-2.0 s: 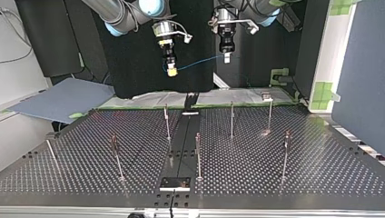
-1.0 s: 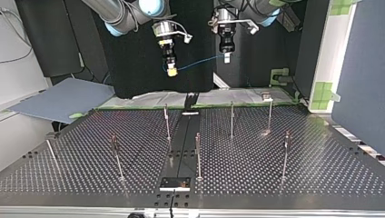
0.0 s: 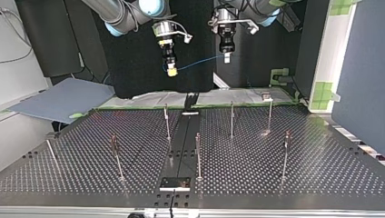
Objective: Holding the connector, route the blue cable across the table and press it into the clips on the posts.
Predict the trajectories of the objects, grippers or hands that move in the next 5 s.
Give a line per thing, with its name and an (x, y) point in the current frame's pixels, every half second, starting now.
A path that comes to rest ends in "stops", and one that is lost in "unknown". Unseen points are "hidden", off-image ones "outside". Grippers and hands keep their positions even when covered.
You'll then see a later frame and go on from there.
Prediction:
blue cable: (208, 59) (208, 59) (208, 58) (211, 53) (213, 54) (218, 60) (225, 68) (231, 76) (243, 80) (251, 86) (257, 96)
yellow connector: (173, 72) (173, 72) (173, 71) (175, 67) (178, 70) (182, 77) (186, 84) (191, 92) (206, 94) (218, 99) (223, 110)
robot's left gripper: (227, 62) (227, 62) (229, 59) (231, 55) (230, 54) (240, 60) (250, 72) (259, 79) (272, 82) (280, 90) (289, 101)
robot's right gripper: (173, 72) (173, 72) (173, 72) (175, 65) (177, 69) (183, 76) (186, 89) (192, 92) (207, 94) (219, 99) (224, 108)

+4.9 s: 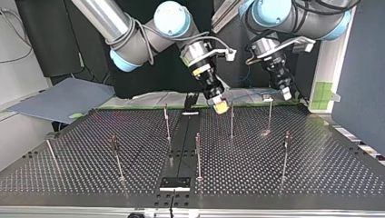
blue cable: (256, 94) (262, 105) (265, 114) (266, 117) (267, 120) (269, 124) (270, 128) (270, 131) (265, 136) (263, 136) (259, 135)
yellow connector: (221, 108) (227, 119) (224, 126) (226, 126) (227, 128) (229, 131) (230, 135) (230, 137) (219, 144) stops
robot's left gripper: (288, 98) (293, 111) (300, 121) (301, 126) (305, 132) (310, 141) (312, 146) (310, 149) (309, 155) (309, 153) (309, 142)
robot's right gripper: (222, 107) (228, 117) (225, 125) (226, 123) (228, 126) (230, 131) (231, 133) (231, 135) (220, 142) stops

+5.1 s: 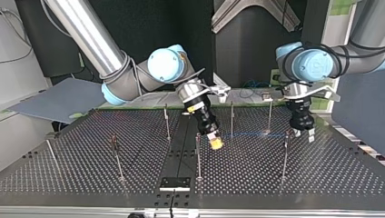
blue cable: (259, 134) (258, 133) (257, 132) (256, 132) (255, 131) (254, 131) (254, 132) (254, 131) (257, 118) (260, 105) (263, 105)
yellow connector: (217, 143) (217, 142) (216, 140) (216, 138) (215, 138) (213, 138) (213, 138) (212, 134) (210, 123) (207, 111) (205, 104)
robot's left gripper: (306, 138) (296, 121) (295, 122) (275, 124) (271, 133) (273, 146) (274, 148) (272, 143) (264, 123) (252, 104) (250, 102)
robot's right gripper: (218, 141) (218, 139) (217, 137) (216, 136) (216, 135) (215, 135) (214, 136) (213, 133) (211, 121) (208, 108) (206, 101)

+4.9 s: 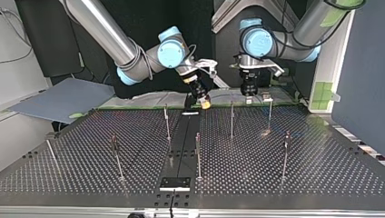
blue cable: (262, 105) (269, 104) (269, 103) (269, 103) (267, 104) (266, 107) (267, 108) (266, 110) (265, 112) stops
robot's left gripper: (249, 103) (249, 101) (247, 99) (249, 103) (248, 103) (248, 111) (254, 113) (255, 117) stops

